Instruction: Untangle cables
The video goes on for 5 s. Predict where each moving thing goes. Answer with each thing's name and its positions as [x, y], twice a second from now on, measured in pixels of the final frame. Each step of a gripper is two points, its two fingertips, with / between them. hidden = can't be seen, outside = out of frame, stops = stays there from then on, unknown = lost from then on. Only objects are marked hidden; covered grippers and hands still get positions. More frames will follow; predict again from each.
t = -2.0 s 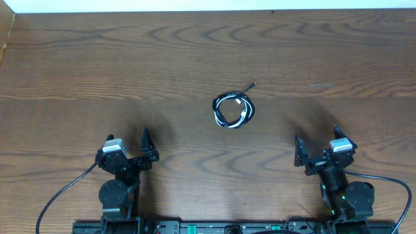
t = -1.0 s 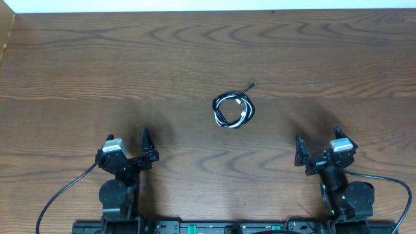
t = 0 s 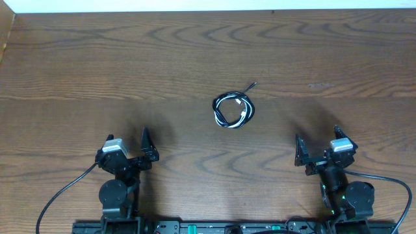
robot's left gripper: [113, 135]/[146, 129] [113, 135]/[146, 129] [113, 135]/[146, 129] [119, 134]/[151, 130] [123, 133]/[155, 131] [121, 123]/[154, 121] [126, 109]/[159, 108] [130, 121]/[162, 118] [143, 117]/[173, 114] [183, 109]/[203, 104] [210, 99]/[223, 95]
robot's right gripper: [297, 135]/[332, 128] [297, 135]/[332, 128] [297, 135]/[332, 128] [297, 135]/[332, 128] [297, 135]/[332, 128] [297, 135]/[332, 128] [297, 135]/[332, 128] [297, 135]/[332, 128] [290, 137]/[324, 124] [287, 124]/[319, 109] [279, 110]/[306, 101]

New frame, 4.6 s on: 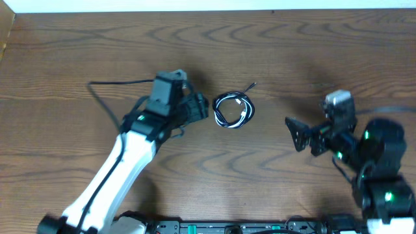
black cable: [234, 108] [234, 108] [234, 108] [234, 109] [228, 111] [223, 112] [223, 112] [223, 112] [231, 106] [239, 99] [243, 98]
white cable: [233, 110] [233, 110] [234, 111] [233, 112] [227, 114] [222, 115] [222, 115] [222, 115] [230, 109] [238, 102] [243, 101]
robot's left gripper: [189, 107]/[208, 102] [212, 101]/[222, 98] [215, 107]/[222, 104] [213, 110]/[217, 108] [207, 115]/[217, 112] [201, 113]/[209, 110] [196, 119]/[204, 115] [199, 118]/[207, 115] [205, 116]/[206, 116] [221, 93]/[222, 93] [227, 94]/[228, 94]
robot's right gripper: [286, 118]/[318, 104] [278, 111]/[305, 104] [279, 111]/[300, 107] [280, 113]/[302, 110] [280, 113]/[304, 111] [278, 111]/[301, 111] [278, 111]/[301, 111] [278, 110]/[302, 110] [279, 110]/[303, 110] [275, 101]/[295, 102] [260, 100]/[274, 106]

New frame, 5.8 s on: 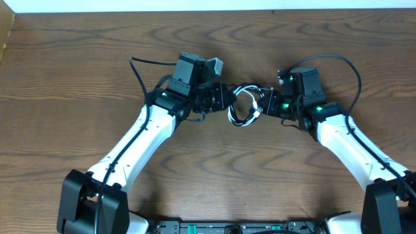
black cable: [246, 103] [239, 96] [248, 96] [241, 94] [238, 94] [238, 95] [238, 97] [237, 98] [235, 95] [230, 90] [212, 73]
white cable: [245, 105] [240, 98] [249, 100] [240, 97] [237, 96] [236, 96] [235, 98] [233, 98] [235, 94] [231, 90] [213, 80]
robot's left gripper: [234, 98]/[235, 97] [223, 93]/[224, 93] [241, 90]/[242, 90] [234, 87]/[235, 87] [231, 86]/[232, 86] [234, 88]/[235, 88] [236, 90]/[237, 89] [235, 89]/[236, 89] [222, 79]/[223, 79] [226, 63]/[227, 63] [213, 44]/[214, 44]
robot's right gripper: [259, 101]/[260, 101] [254, 88]/[254, 88] [268, 104]/[268, 104] [264, 103]/[271, 107] [244, 101]/[249, 105] [238, 103]/[243, 107] [237, 102]/[242, 106] [237, 105]/[237, 105] [239, 103]/[239, 103] [231, 109]/[231, 109] [226, 128]/[228, 129]

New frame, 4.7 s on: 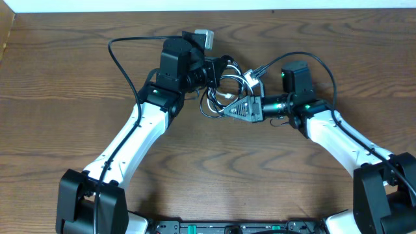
black cable: [226, 88] [206, 66] [209, 68] [221, 80] [230, 80] [261, 86] [275, 102] [282, 113] [288, 115] stops
white cable: [227, 89] [206, 75] [209, 80] [219, 92] [226, 92] [250, 99] [263, 113] [275, 121] [284, 123] stops
robot's left gripper: [225, 60]/[226, 60] [203, 41]/[204, 41] [210, 51]/[211, 50] [222, 56]/[223, 56] [228, 61]/[228, 61] [201, 80]/[212, 70] [207, 92]/[224, 87] [217, 94]/[234, 94] [246, 94]/[263, 99] [263, 107]/[278, 114] [267, 113]/[280, 119]
robot's right gripper: [225, 112]/[225, 112] [228, 126]/[238, 127] [237, 103]/[252, 105] [229, 103]/[244, 92] [234, 98]/[238, 95] [259, 97]/[259, 97] [273, 107]/[273, 108] [269, 106]/[287, 119] [325, 107]/[348, 124] [335, 108]/[358, 126] [334, 108]/[358, 126]

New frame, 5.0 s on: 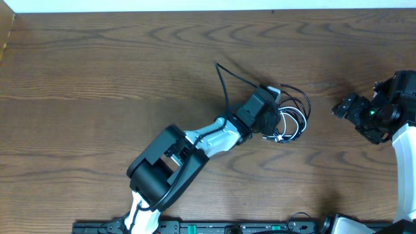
black cable: [289, 116] [289, 116] [280, 116] [265, 112] [248, 94] [254, 93] [269, 107] [255, 116] stops
white cable: [284, 123] [284, 123] [277, 122] [263, 117] [246, 101] [250, 100] [254, 105] [242, 112] [246, 114] [248, 116] [249, 116]
robot's left gripper: [267, 113]/[280, 119] [266, 110]/[276, 115] [276, 113]/[277, 114] [264, 98]/[266, 98] [240, 87]/[241, 87] [243, 91]/[244, 91] [212, 84]/[213, 84] [199, 95]/[214, 95] [227, 111]/[243, 118] [242, 115]/[255, 124] [244, 110]/[257, 121]
robot's right gripper: [334, 108]/[358, 126] [334, 108]/[358, 126] [333, 107]/[356, 125] [298, 89]/[318, 98] [258, 92]/[276, 95] [258, 97]/[277, 103] [303, 106]/[317, 114] [272, 98]/[288, 102] [281, 98]/[298, 104] stops

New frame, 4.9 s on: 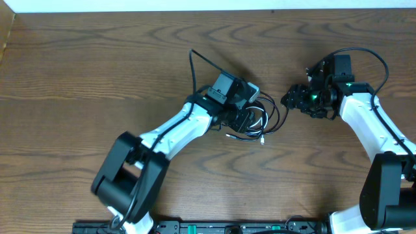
black cable: [255, 116] [255, 116] [261, 116] [253, 124] [246, 131] [244, 131] [240, 128] [272, 95] [277, 104] [279, 105] [278, 108]
white cable: [249, 116] [250, 116] [255, 109] [242, 118] [231, 127] [231, 126] [231, 125] [253, 100] [266, 105] [271, 106] [274, 108]
robot's left gripper: [243, 113]/[255, 122] [247, 121]/[257, 131] [251, 97]/[252, 98] [247, 73]/[248, 74] [246, 73]/[247, 74] [246, 72]/[248, 73] [245, 75]/[247, 75] [212, 96]/[219, 99] [227, 85]/[246, 90] [247, 94]/[262, 97] [256, 105]/[262, 106]
robot's right gripper: [282, 100]/[300, 107] [282, 101]/[300, 107] [273, 103]/[290, 108] [263, 100]/[279, 104] [251, 112]/[263, 114] [244, 130]/[256, 128] [246, 131]/[246, 131] [284, 91]/[284, 91] [289, 99]/[289, 99] stops

